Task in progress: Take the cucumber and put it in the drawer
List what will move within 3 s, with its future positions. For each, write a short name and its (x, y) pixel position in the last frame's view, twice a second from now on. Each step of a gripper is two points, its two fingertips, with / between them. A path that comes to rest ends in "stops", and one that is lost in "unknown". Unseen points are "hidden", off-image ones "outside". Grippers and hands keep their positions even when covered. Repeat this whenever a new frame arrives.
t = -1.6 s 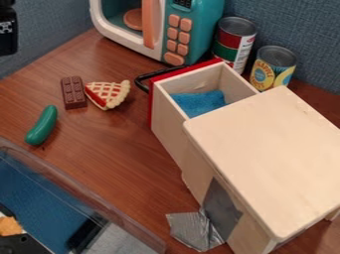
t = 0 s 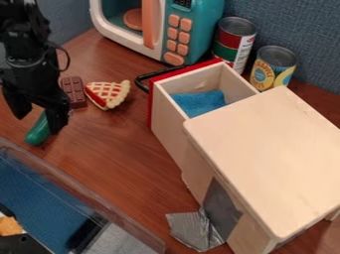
green toy cucumber: (42, 126) (41, 124) (32, 117) (59, 81) (128, 52) (175, 56) (202, 76)
black robot gripper: (20, 118)/(55, 133) (15, 128)/(45, 140) (20, 124)/(39, 134) (48, 87)/(67, 100) (119, 58)/(137, 71) (165, 62)/(184, 75) (192, 81)/(211, 95)

